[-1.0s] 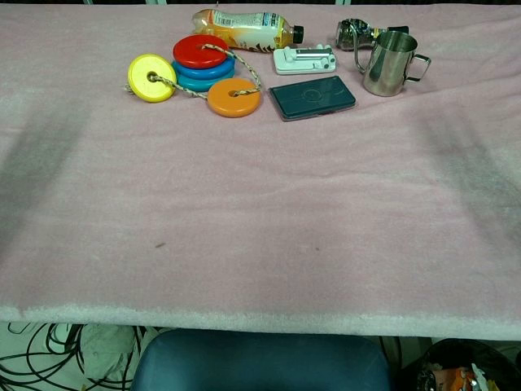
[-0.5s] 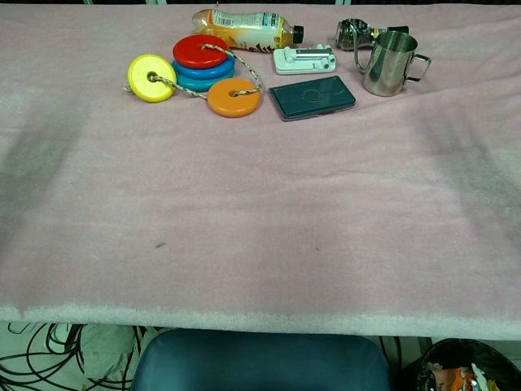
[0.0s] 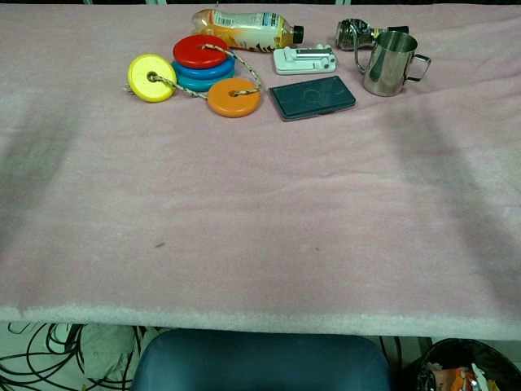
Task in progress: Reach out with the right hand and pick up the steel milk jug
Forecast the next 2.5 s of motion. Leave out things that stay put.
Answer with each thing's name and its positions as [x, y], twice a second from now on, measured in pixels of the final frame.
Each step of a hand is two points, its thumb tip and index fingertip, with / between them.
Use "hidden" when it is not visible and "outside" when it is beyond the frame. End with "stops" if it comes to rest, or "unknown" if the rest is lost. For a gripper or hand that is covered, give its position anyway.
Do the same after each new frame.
steel milk jug: [390, 63] [390, 63] [390, 63] [390, 63] [381, 59] [376, 36]
right robot hand: outside outside [405, 34]/[389, 30] [400, 47]/[381, 40] [391, 43]/[372, 36] [389, 20]/[369, 15]

